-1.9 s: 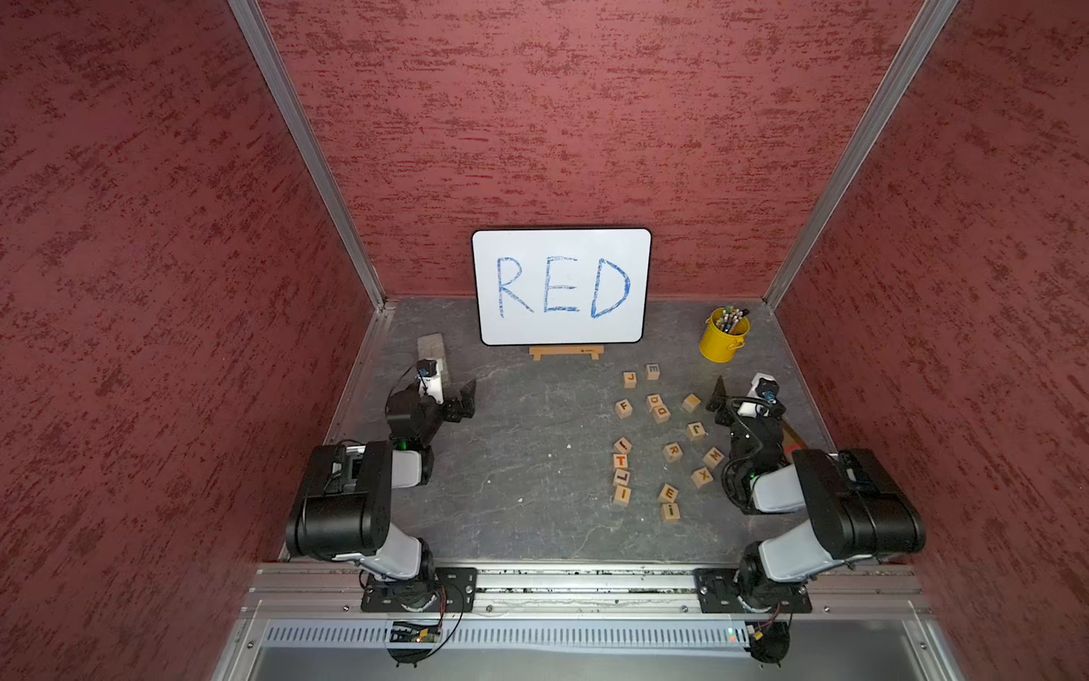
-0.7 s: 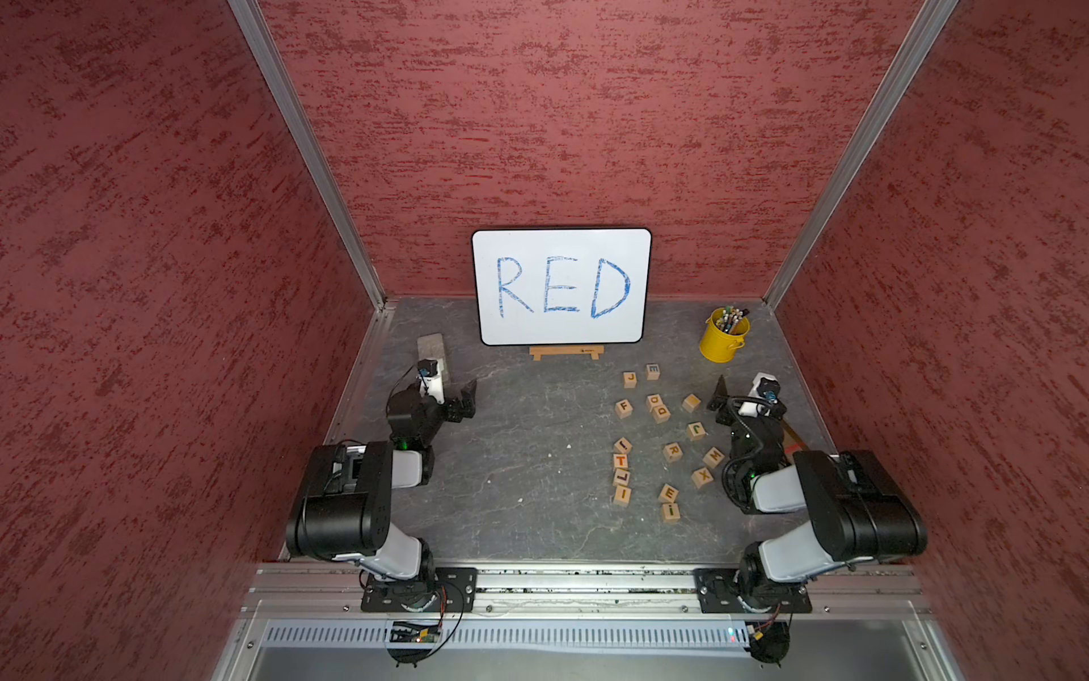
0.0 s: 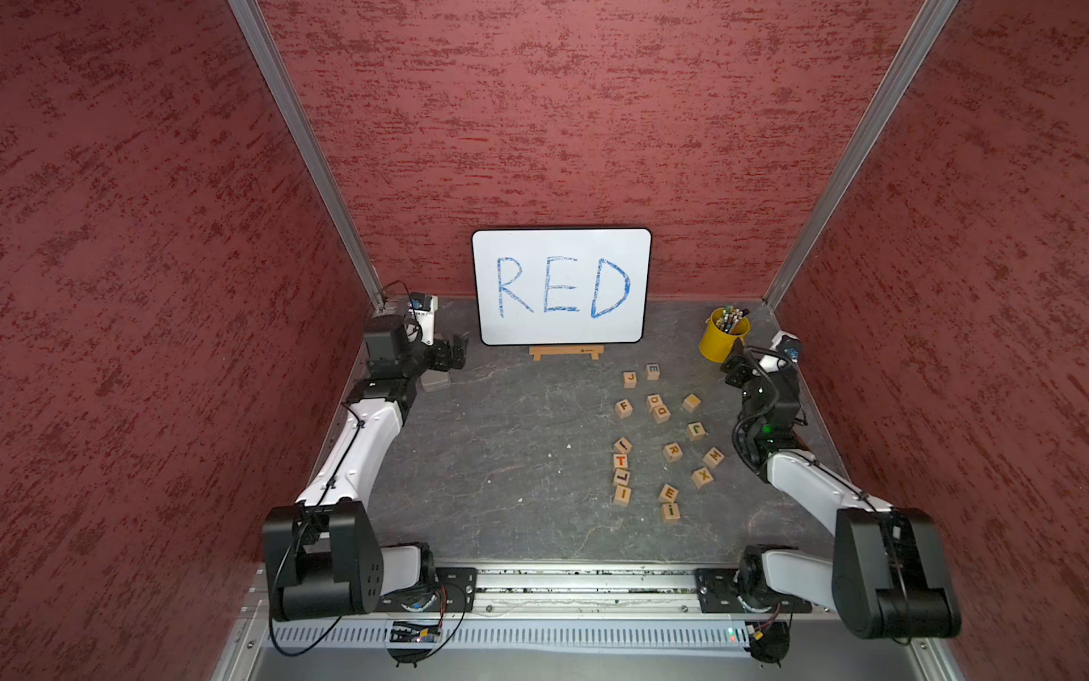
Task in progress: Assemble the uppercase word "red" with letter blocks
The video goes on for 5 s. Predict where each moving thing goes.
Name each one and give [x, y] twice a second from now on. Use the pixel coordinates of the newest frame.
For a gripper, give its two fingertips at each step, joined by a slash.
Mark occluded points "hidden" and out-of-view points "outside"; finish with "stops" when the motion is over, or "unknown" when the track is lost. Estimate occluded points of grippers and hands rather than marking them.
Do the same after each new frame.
robot's left gripper: [427, 329]/[468, 335] [449, 354]/[488, 367] [457, 368]/[494, 381] [453, 370]/[492, 382] [476, 371]/[512, 389] [481, 372]/[514, 392] [481, 379]/[514, 399] stops
robot's right gripper: [738, 340]/[773, 353] [709, 368]/[738, 380] [699, 367]/[723, 376] [658, 372]/[686, 376] [660, 416]/[690, 421] [660, 437]/[690, 443] [659, 443]/[690, 449] [658, 447]/[682, 450] stops

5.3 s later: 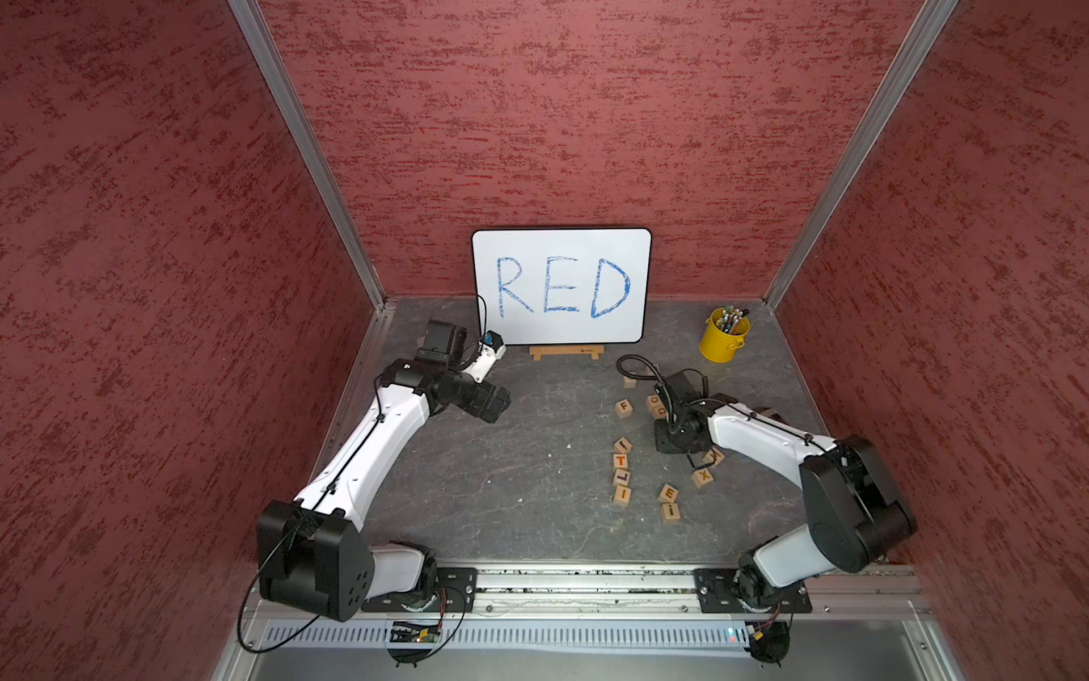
robot's left gripper: [472, 383]/[507, 403] [443, 381]/[481, 391] [419, 390]/[456, 397] [413, 395]/[450, 402] [415, 393]/[451, 400] [420, 392]/[455, 401] [438, 386]/[472, 399] [510, 394]/[537, 416] [536, 405]/[556, 425] stops
robot's right gripper: [662, 443]/[675, 443] [625, 403]/[637, 401] [553, 408]/[563, 402] [538, 419]/[547, 412] [537, 420]/[546, 413] [534, 422]/[547, 412] [545, 399]/[559, 390] [629, 372]/[645, 370] [637, 378]/[652, 377] stops

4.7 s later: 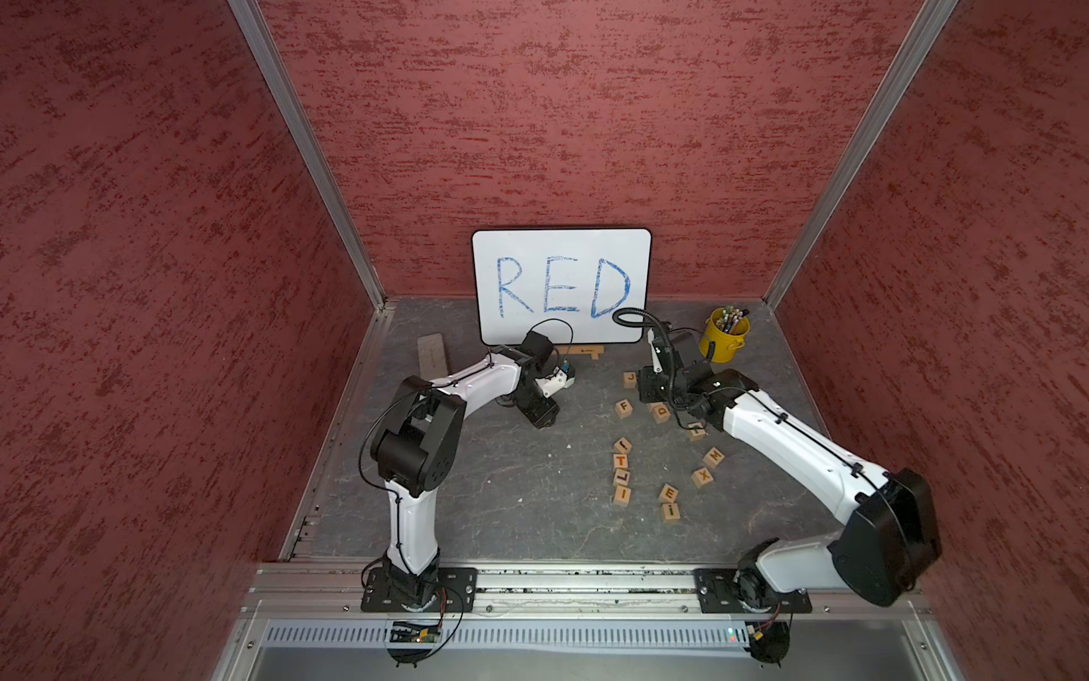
robot's left gripper: [538, 409]/[552, 424] [538, 414]/[551, 427] [536, 415]/[544, 423] [490, 407]/[501, 411] [475, 418]/[487, 421] [472, 422]/[486, 426] [470, 416]/[489, 421] [483, 359]/[518, 377] [510, 350]/[543, 374] [521, 353]/[551, 377] [525, 359]/[555, 383]
robot's right gripper: [639, 378]/[654, 377] [640, 379]/[655, 378] [641, 378]/[656, 377] [638, 374]/[653, 373] [635, 375]/[650, 374] [636, 379]/[650, 378] [637, 384]/[651, 383] [643, 396]/[666, 395] [656, 431]/[682, 434] [657, 465]/[685, 476] [656, 485]/[681, 498]

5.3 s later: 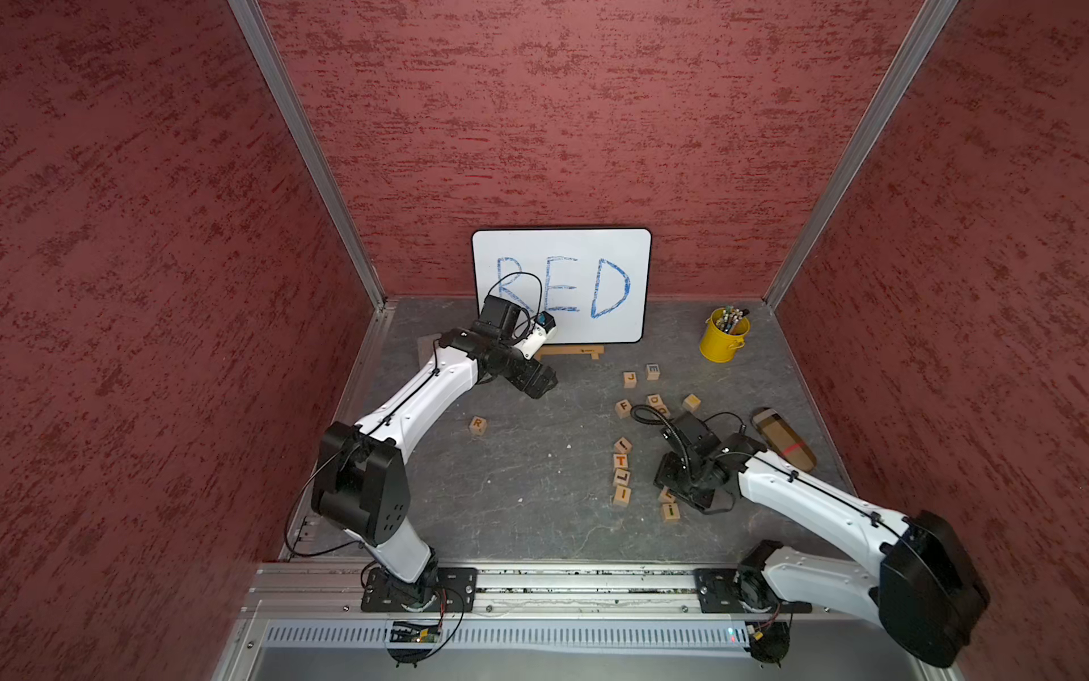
wooden letter block E: [669, 492] hidden hidden hidden hidden hidden [550, 430] stops
robot's left gripper: [526, 360]/[555, 384] [525, 366]/[553, 390] [522, 362]/[551, 386] [521, 362]/[550, 386] [484, 350]/[519, 366] [442, 358]/[480, 367] [412, 368]/[452, 371] [418, 370]/[456, 373] [434, 363]/[470, 372] [478, 371]/[506, 391] [543, 414]/[556, 443]
robot's right gripper: [656, 483]/[680, 496] [656, 489]/[677, 500] [660, 492]/[675, 498] [660, 487]/[673, 491] [642, 444]/[656, 447] [571, 425]/[583, 424] [540, 431]/[551, 428] [538, 434]/[553, 429] [531, 421]/[550, 416] [594, 369]/[614, 370] [644, 349]/[663, 354]

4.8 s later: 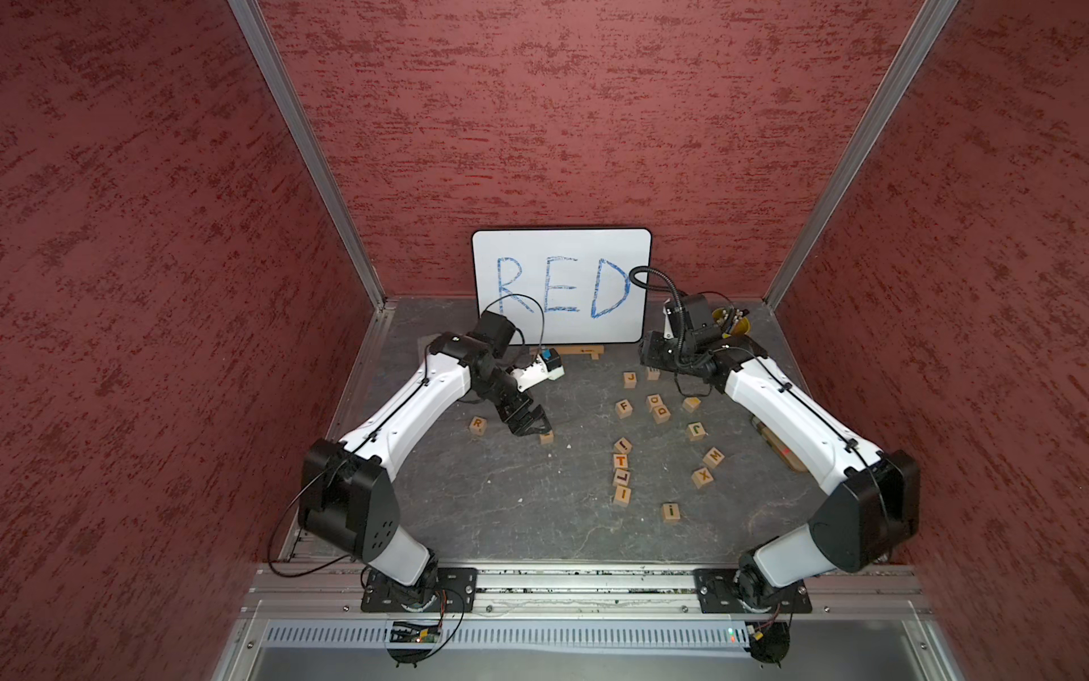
robot's left gripper: [531, 400]/[548, 430] [548, 419]/[556, 447] [546, 423]/[552, 449] [546, 424]/[551, 445] [548, 430]/[550, 441] [541, 432]/[543, 443] [516, 423]/[517, 435] [506, 425]/[506, 436] [506, 424]/[506, 436] [505, 421]/[506, 443] [509, 392]/[514, 428]

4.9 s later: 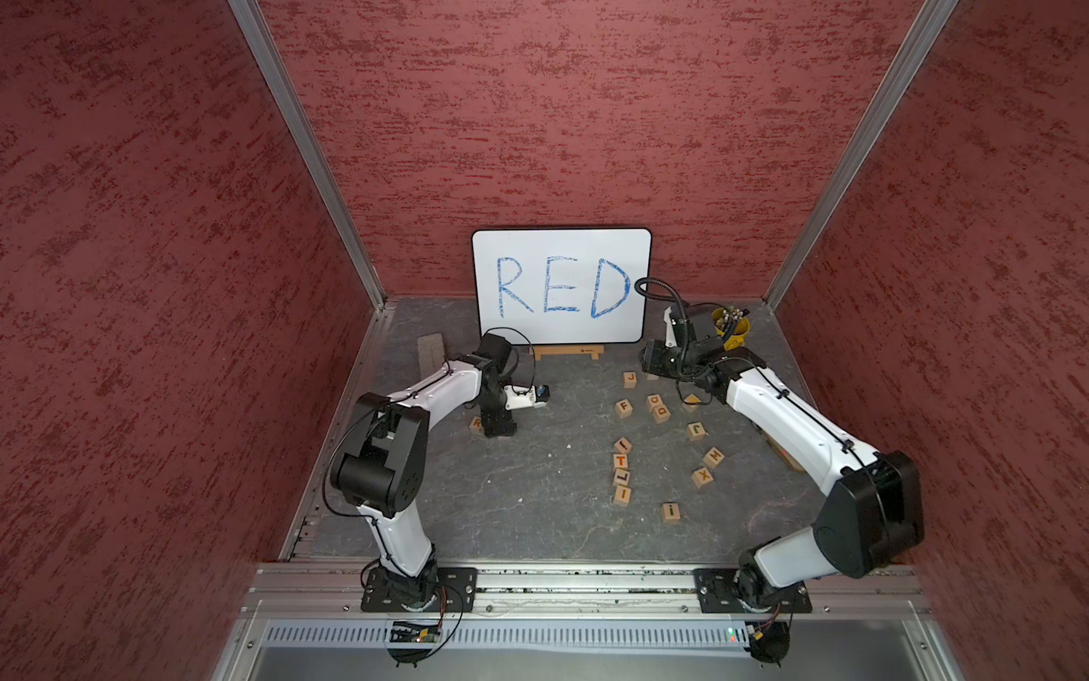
robot's left gripper: [508, 400]/[511, 434] [525, 364]/[541, 399] [531, 372]/[550, 405] [530, 378]/[549, 410] [529, 382]/[547, 414] [526, 388]/[546, 419] [508, 374]/[533, 399] [454, 368]/[488, 384] [449, 378]/[482, 391] stops
robot's right gripper: [641, 355]/[660, 359] [658, 388]/[680, 391] [656, 411]/[678, 412] [653, 414]/[673, 414] [655, 418]/[669, 417] [654, 418]/[666, 418] [621, 411]/[633, 408] [576, 424]/[587, 420] [554, 441]/[565, 436] [553, 443]/[568, 437] [551, 436]/[568, 428]

